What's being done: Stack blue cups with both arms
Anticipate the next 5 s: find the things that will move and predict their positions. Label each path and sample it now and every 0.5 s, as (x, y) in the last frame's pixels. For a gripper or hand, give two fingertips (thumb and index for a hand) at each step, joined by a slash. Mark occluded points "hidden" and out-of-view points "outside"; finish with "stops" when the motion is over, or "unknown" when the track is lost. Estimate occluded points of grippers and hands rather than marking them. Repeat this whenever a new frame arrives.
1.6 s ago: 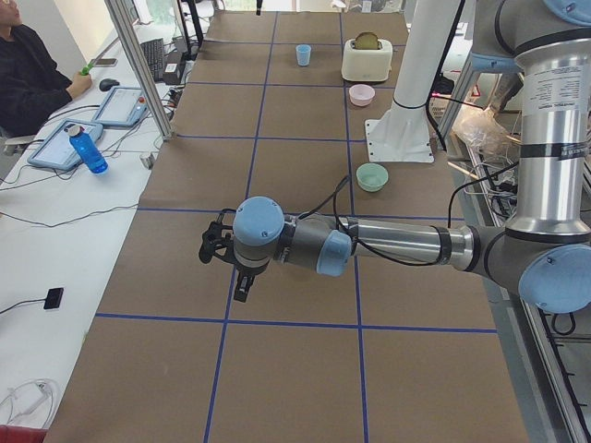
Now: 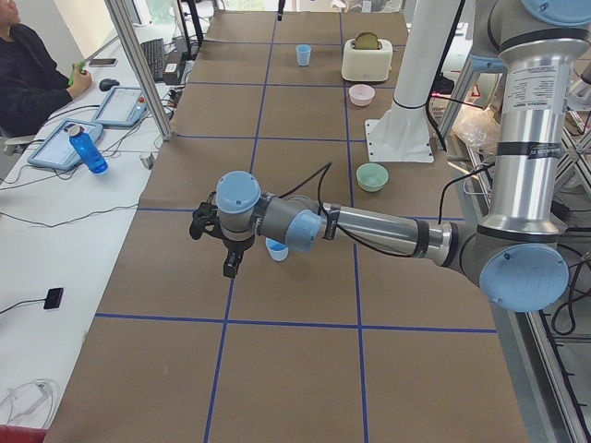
light blue cup: (277, 247) (277, 247) (277, 247) (277, 247) hidden hidden hidden (277, 247) (277, 247) (277, 247) (276, 229)
robot's left gripper: (234, 272)/(244, 242) (235, 267)/(246, 240) (238, 265)/(248, 239) (242, 268)/(252, 243) (248, 267)/(257, 241) (255, 265)/(263, 239) (263, 265)/(270, 240) (265, 265)/(272, 240) (267, 263)/(273, 242) (268, 261)/(274, 243) (270, 257)/(273, 247)
robot's right gripper: (279, 21)/(280, 15) (286, 32)/(286, 25) (294, 36)/(294, 29) (297, 38)/(297, 31) stops

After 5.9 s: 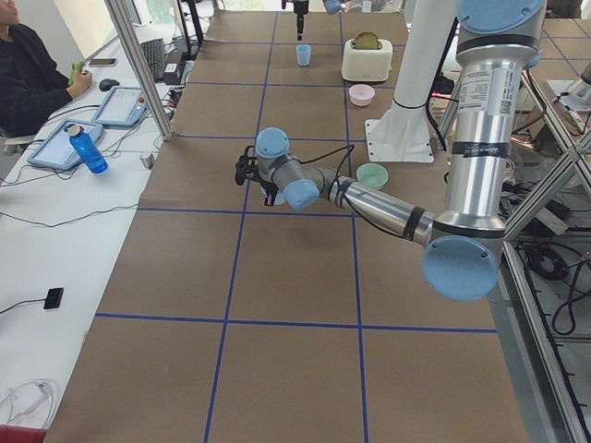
light blue cup: (274, 193) (281, 171) (287, 148) (294, 126) (295, 123) (294, 122) (294, 121) (296, 124) (299, 127) (302, 129) (304, 130)
light blue cup: (303, 55) (303, 55) (303, 55) (303, 55) (303, 55) (302, 56) (298, 57) (291, 57) (285, 57) (282, 55) (279, 53)
robot's left gripper: (272, 200)/(272, 199) (277, 156)/(277, 155) (290, 137)/(290, 137) (295, 130)/(295, 129) (295, 128)/(295, 127) (295, 128)/(295, 127) (295, 127)/(295, 127) (296, 129)/(296, 129) (300, 133)/(300, 133) stops
robot's right gripper: (299, 40)/(298, 33) (300, 43)/(300, 36) (299, 45)/(298, 38) (299, 48)/(299, 40) (300, 49)/(299, 41) (300, 50)/(299, 45) (298, 50)/(298, 50) (290, 51)/(290, 51) (282, 49)/(282, 49) stops

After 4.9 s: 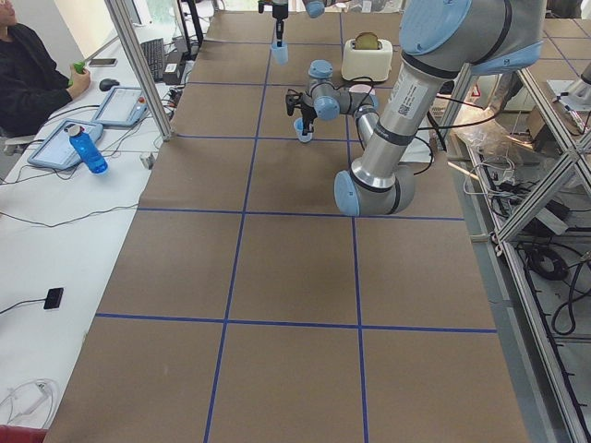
light blue cup: (280, 54) (277, 53) (273, 53) (271, 53) hidden hidden (285, 93) (290, 98) (297, 104) (301, 107) (302, 108)
robot's left gripper: (304, 135)/(304, 135) (305, 138)/(304, 130) (307, 133)/(306, 117) (289, 134)/(291, 116) (261, 156)/(268, 136) (249, 181)/(259, 159) (242, 201)/(252, 176) (231, 216)/(241, 189) (229, 221)/(240, 193) stops
robot's right gripper: (279, 47)/(279, 47) (278, 46)/(279, 46) (274, 41)/(274, 40) (272, 49)/(272, 48) (275, 64)/(275, 64) (280, 74)/(280, 74) (286, 85)/(286, 85) (292, 91)/(292, 91) (299, 98)/(300, 98) (305, 101)/(305, 101) (307, 98)/(307, 98)

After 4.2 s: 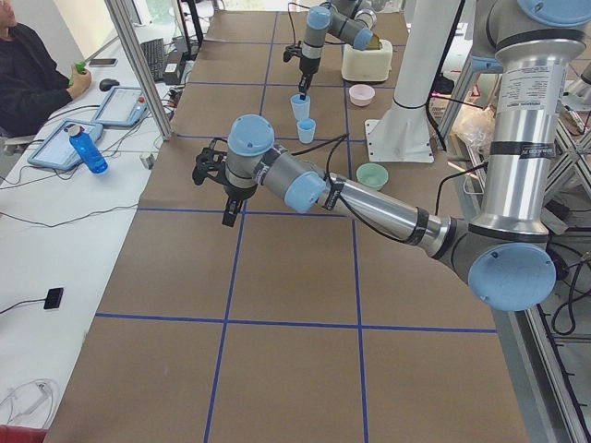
light blue cup: (300, 107) (301, 107) (303, 108) (304, 108) (304, 109) (304, 111) (305, 112) (306, 113) (306, 114) (306, 114) (306, 120)

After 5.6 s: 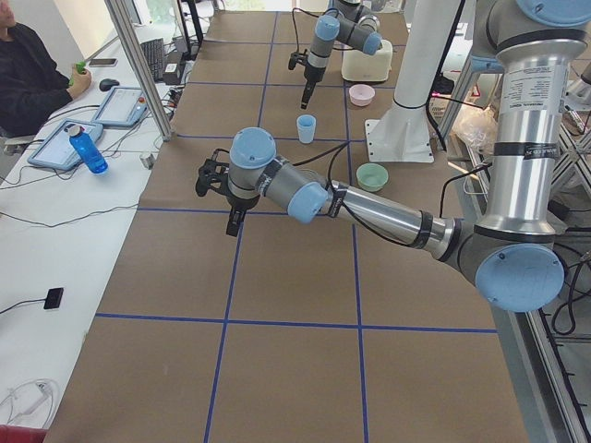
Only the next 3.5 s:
person's hand: (76, 67)/(88, 71) (80, 68)/(91, 72) (84, 69)/(94, 73) (89, 72)/(98, 74) (99, 80)/(108, 78) (108, 88)/(118, 82) stops
robot's left gripper: (233, 231)/(243, 202) (233, 230)/(243, 202) (233, 230)/(243, 202) (233, 235)/(242, 206) (230, 255)/(240, 224) (231, 275)/(243, 243) (232, 284)/(245, 251) (232, 283)/(245, 251)
robot's right gripper: (303, 109)/(307, 99) (291, 94)/(295, 83) (279, 72)/(281, 60) (267, 39)/(267, 28) (263, 13)/(262, 3) (269, 4)/outside (277, 5)/outside (275, 5)/outside

